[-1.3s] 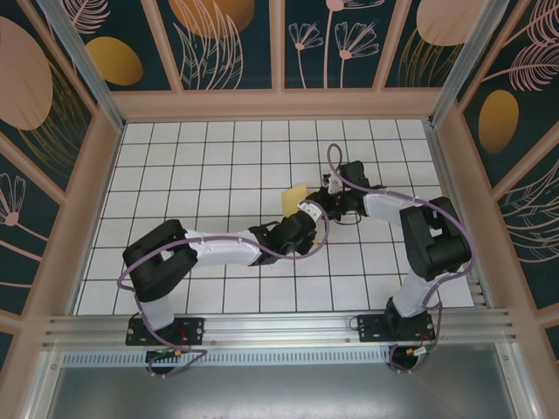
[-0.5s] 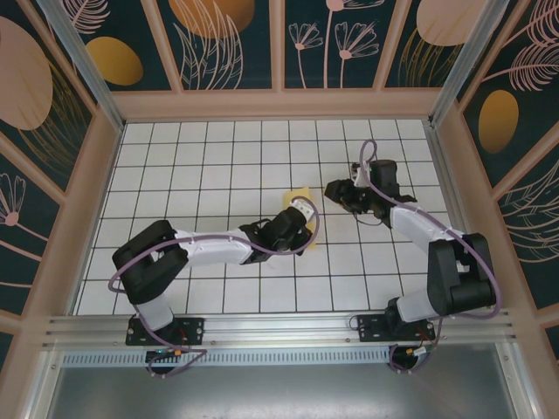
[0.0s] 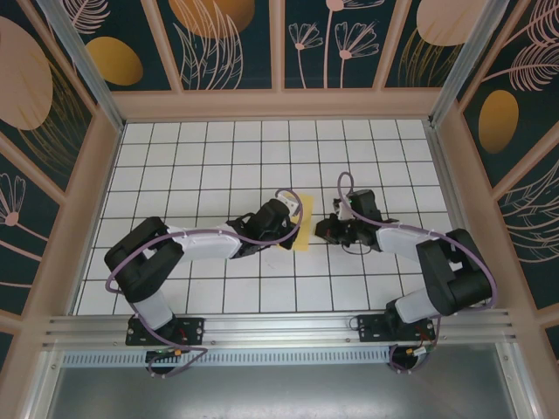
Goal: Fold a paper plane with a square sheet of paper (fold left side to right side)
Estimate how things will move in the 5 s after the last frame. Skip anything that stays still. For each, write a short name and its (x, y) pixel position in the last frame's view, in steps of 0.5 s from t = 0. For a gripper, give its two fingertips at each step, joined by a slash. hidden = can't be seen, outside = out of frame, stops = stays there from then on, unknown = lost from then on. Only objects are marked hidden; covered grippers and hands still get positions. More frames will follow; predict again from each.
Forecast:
robot's left gripper: (295, 229)/(296, 229) (295, 226)/(296, 226) (291, 223)/(292, 223) (288, 219)/(289, 220) (286, 219)/(286, 219) (286, 218)/(287, 218) (290, 210)/(291, 210) (289, 215)/(290, 215) (288, 219)/(289, 219) stops
robot's right gripper: (314, 233)/(315, 233) (306, 239)/(306, 239) (304, 238)/(304, 238) (303, 238)/(304, 238) (303, 238)/(304, 238) (303, 237)/(303, 237) (302, 236)/(302, 236) (304, 233)/(305, 233) (305, 224)/(306, 224) (319, 225)/(321, 226) (313, 223)/(315, 224)

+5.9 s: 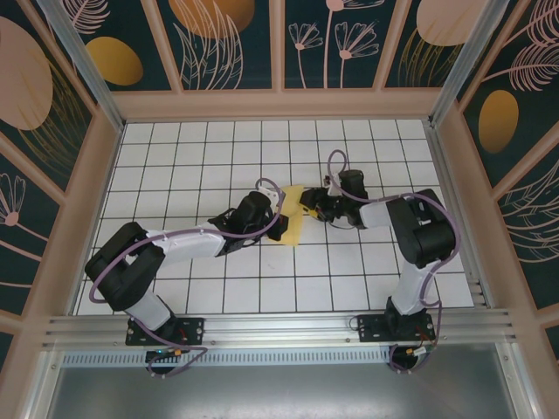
yellow paper sheet: (287, 215) (303, 207) (318, 199) (316, 204) (309, 212) stops
robot's left gripper: (286, 221)/(287, 221) (270, 202)/(290, 207) (261, 199)/(282, 202) (260, 198)/(282, 201) (263, 199)/(285, 204) (281, 218)/(301, 228) (295, 221)/(317, 235) (294, 224)/(316, 238) (302, 229)/(312, 236) (307, 233)/(308, 233) (307, 228)/(308, 228)
robot's right gripper: (298, 201)/(304, 208) (301, 205)/(301, 205) (324, 191)/(324, 191) (332, 187)/(333, 187) (307, 202)/(307, 203) (307, 203)/(308, 204) (307, 203)/(308, 203) (307, 204)/(308, 204) (307, 204)/(308, 204) (314, 195)/(321, 201) (329, 220)/(334, 223)

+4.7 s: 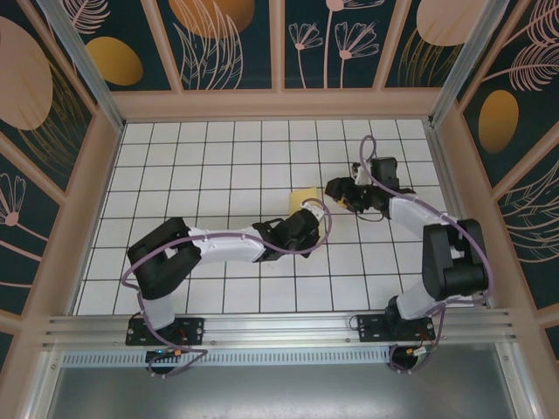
robot's left gripper: (309, 234)/(310, 234) (307, 226)/(307, 226) (308, 226)/(309, 227) (299, 222)/(299, 222) stops
robot's right gripper: (324, 192)/(333, 199) (327, 233)/(329, 235) (318, 234)/(320, 235) stops

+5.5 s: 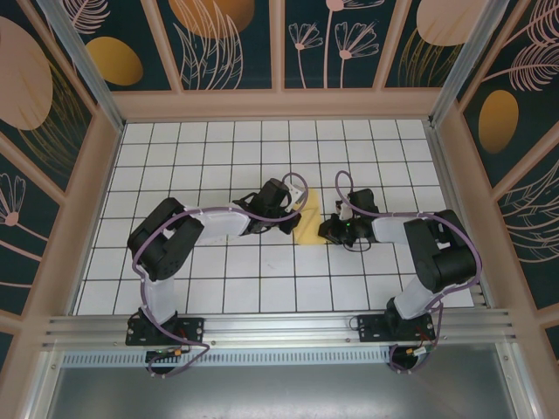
robot's left gripper: (297, 218)/(297, 218) (296, 221)/(297, 221) (295, 221)/(296, 221) (295, 222)/(296, 223) (296, 222)/(296, 222) (296, 222)/(296, 223) (296, 222)/(297, 223) (291, 210)/(297, 214) (294, 226)/(300, 229) (299, 235)/(304, 237) (297, 239)/(301, 241)
robot's right gripper: (318, 235)/(319, 236) (318, 235)/(319, 236) (318, 235)/(319, 236) (317, 235)/(319, 236) (321, 226)/(323, 228) (308, 213)/(309, 214) (307, 218)/(309, 219) stops

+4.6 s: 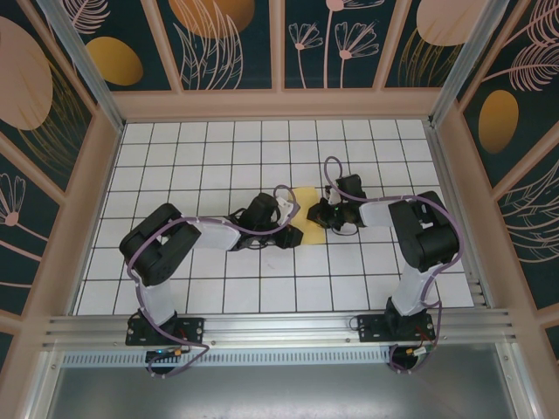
robot's right gripper: (307, 218)/(309, 220) (307, 218)/(309, 220) (310, 208)/(311, 208) (302, 226)/(302, 226) (305, 224)/(306, 224) (315, 214)/(316, 215) (326, 202)/(326, 202) (310, 216)/(310, 216) stops

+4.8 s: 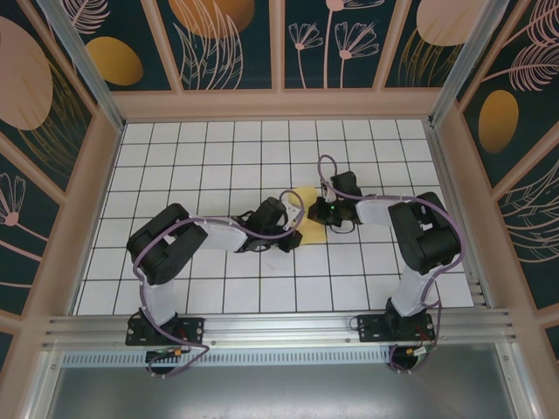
yellow paper sheet: (307, 216) (307, 216) (307, 216) (307, 216) (307, 214) (307, 209) (308, 185) (310, 161) (311, 144) (298, 155) (279, 167)
robot's left gripper: (299, 240)/(300, 240) (294, 248)/(295, 248) (286, 218)/(295, 221) (296, 211)/(303, 213) (294, 211)/(294, 211) (293, 210)/(293, 210) (272, 178)/(298, 181) (290, 166)/(303, 173) (299, 170)/(301, 174) (300, 172)/(300, 172) (282, 184)/(283, 184)
robot's right gripper: (309, 217)/(310, 217) (309, 217)/(310, 217) (315, 184)/(324, 188) (329, 207)/(342, 213) (319, 216)/(330, 222) (305, 216)/(311, 220) (322, 190)/(322, 190) (322, 153)/(322, 153) (316, 149)/(316, 148) (317, 150)/(317, 150) (350, 156)/(359, 160)

